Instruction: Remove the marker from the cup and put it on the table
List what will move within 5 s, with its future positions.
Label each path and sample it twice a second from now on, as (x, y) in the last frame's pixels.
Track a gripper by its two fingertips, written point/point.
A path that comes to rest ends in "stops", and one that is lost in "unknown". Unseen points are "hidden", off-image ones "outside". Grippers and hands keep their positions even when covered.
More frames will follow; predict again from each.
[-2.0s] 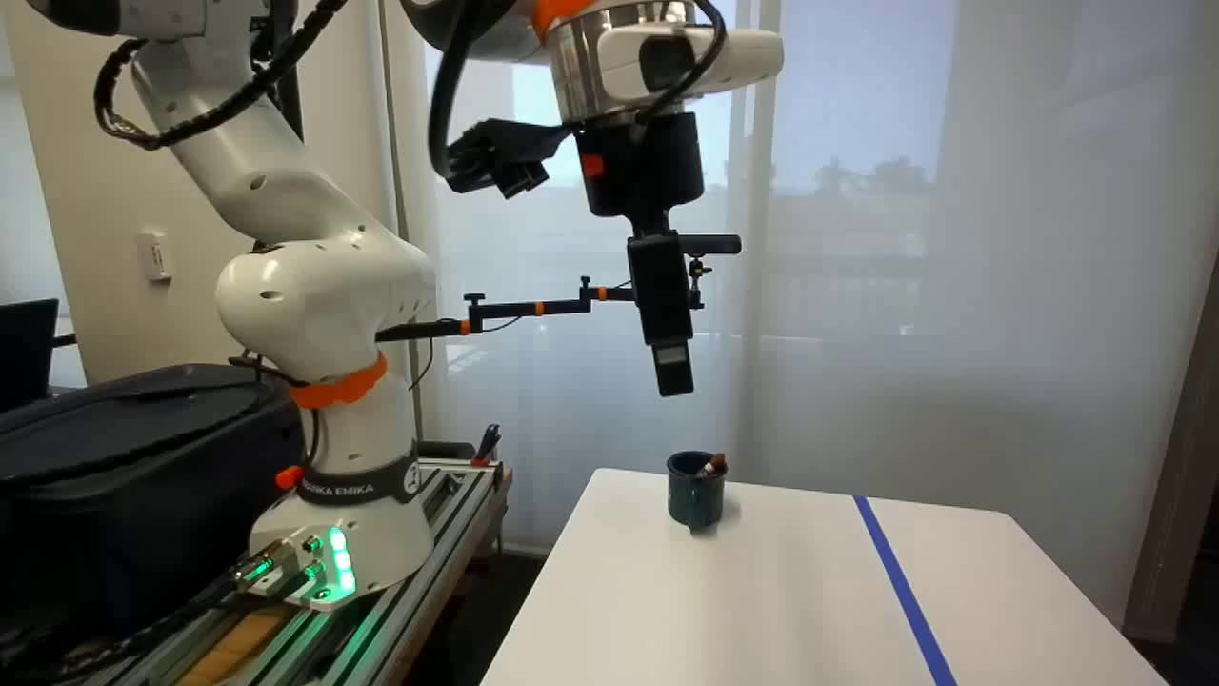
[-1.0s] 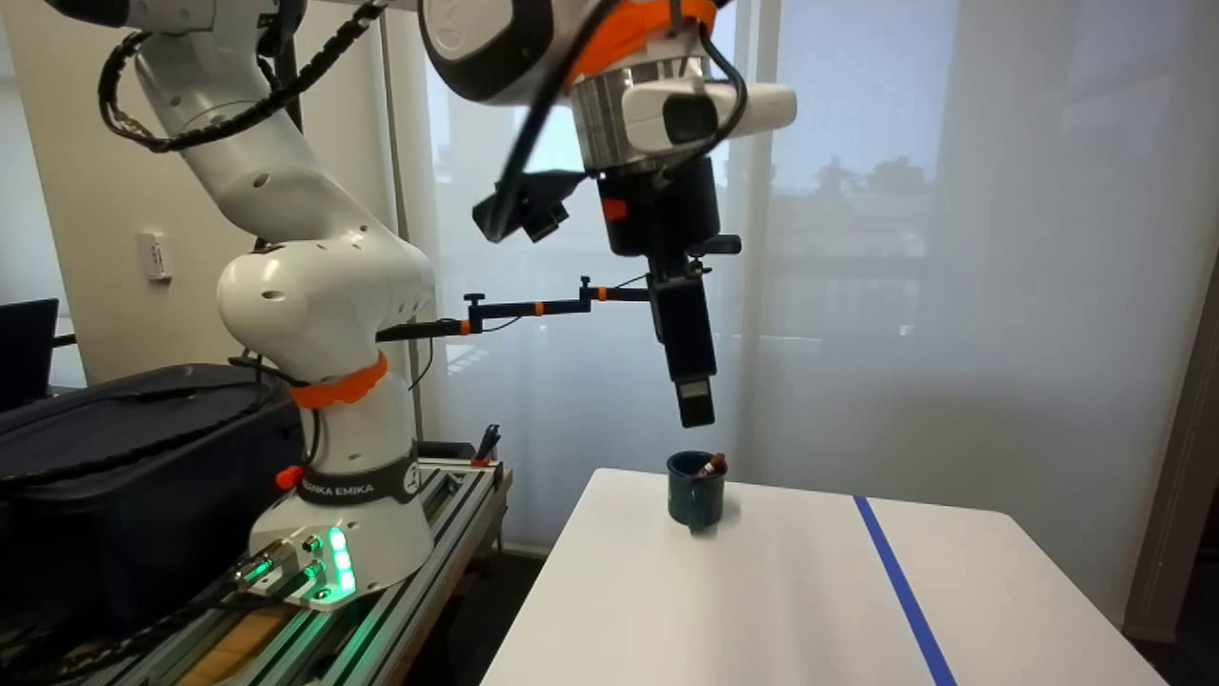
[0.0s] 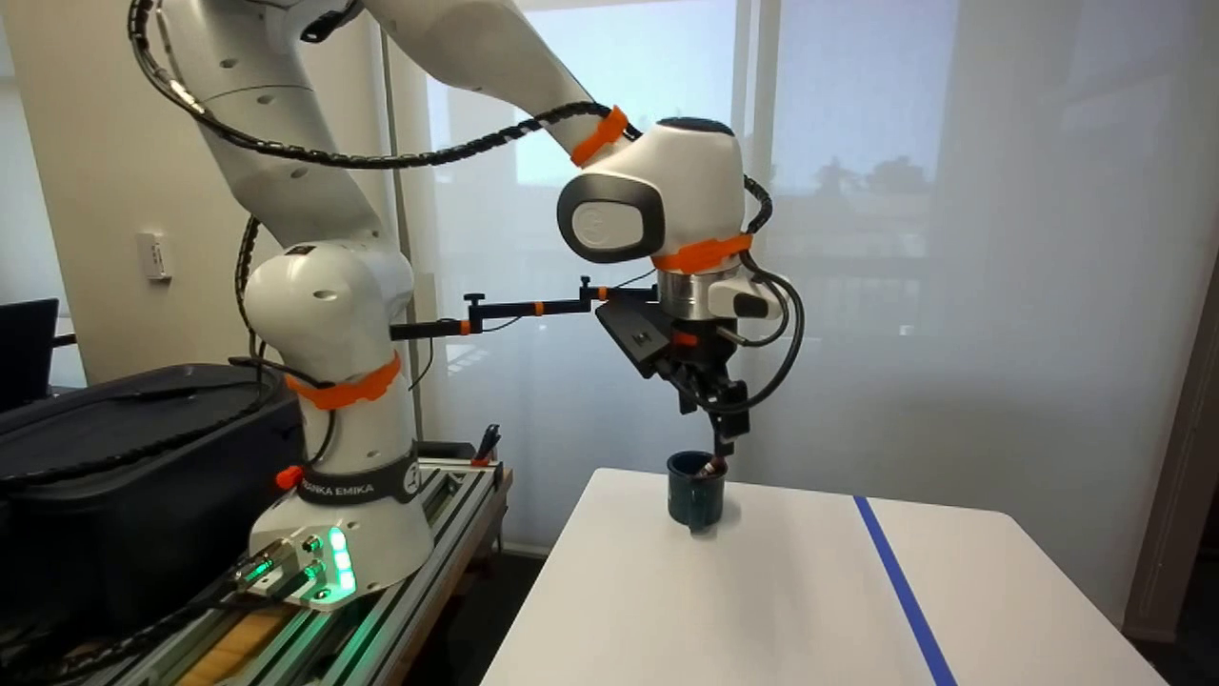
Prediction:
gripper: (723, 454)/(689, 415) (703, 446)/(670, 414) (711, 450)/(676, 422) (720, 467)/(684, 438) (722, 484)/(688, 455) (726, 482)/(692, 455) (731, 472)/(697, 451) (724, 472)/(690, 454) (717, 464)/(684, 448) (714, 466)/(696, 456) (710, 466)/(698, 459)

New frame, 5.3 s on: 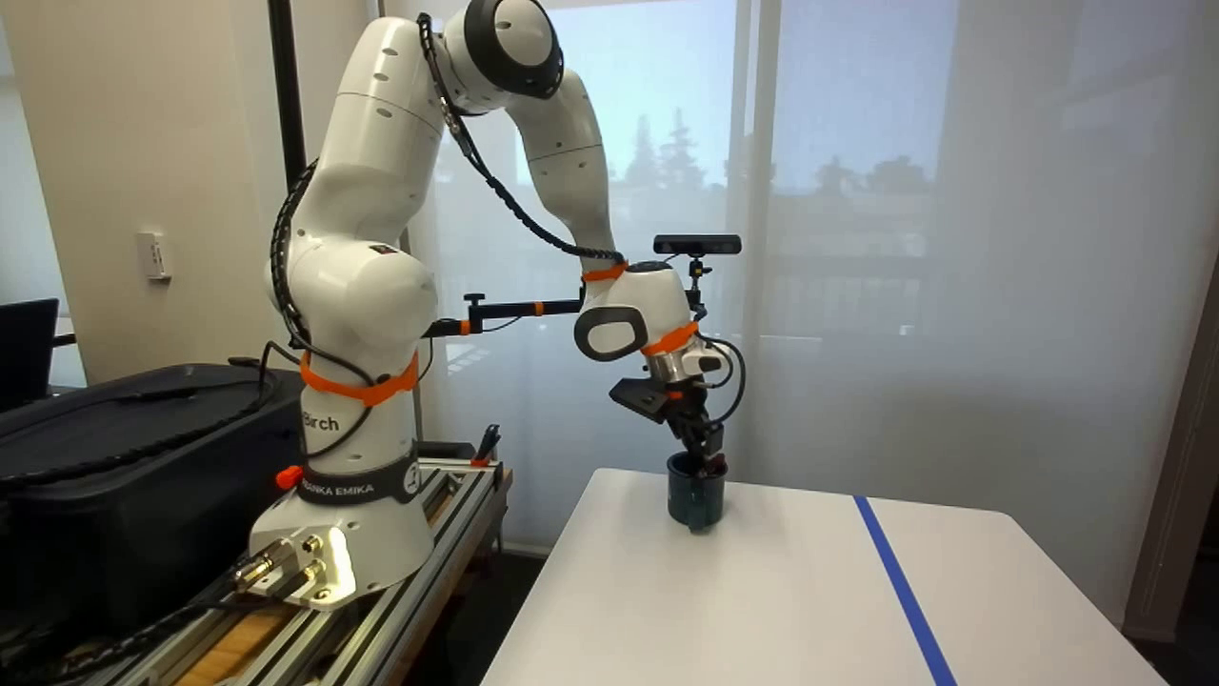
red and white marker: (703, 478) (706, 478) (708, 477) (710, 476) (708, 476) (707, 474) (710, 464) (729, 450) (754, 478) (754, 538) (764, 593)
gripper: (709, 467)/(696, 460) (705, 469)/(691, 461) (701, 467)/(689, 460) (711, 477)/(695, 467) (710, 478)/(703, 473) (710, 476)/(704, 472) (720, 451)/(713, 447) (741, 430)/(734, 426) (781, 454)/(772, 449) (774, 524)/(767, 516) (773, 586)/(766, 576)

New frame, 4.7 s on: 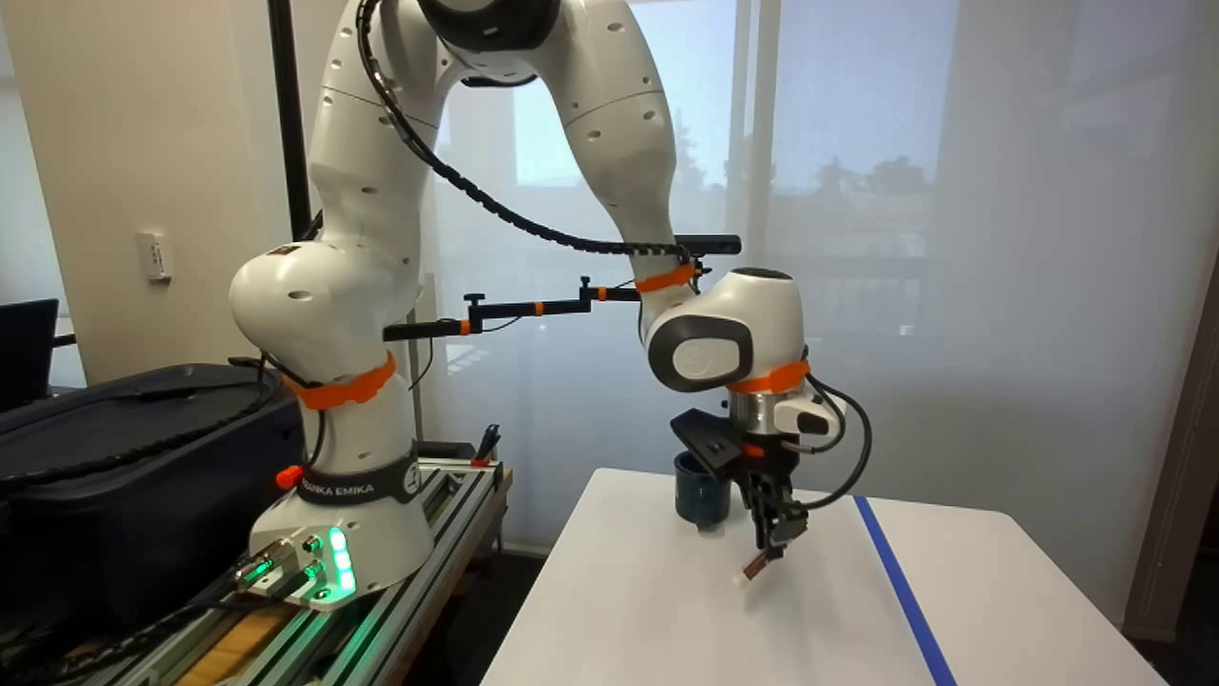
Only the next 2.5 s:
red and white marker: (750, 570) (775, 613) (800, 657) (827, 684) hidden hidden
gripper: (773, 557)/(765, 548) (774, 602)/(765, 591) (793, 615)/(763, 577) (796, 568)/(758, 528) (777, 506)/(743, 474) (761, 490)/(730, 460)

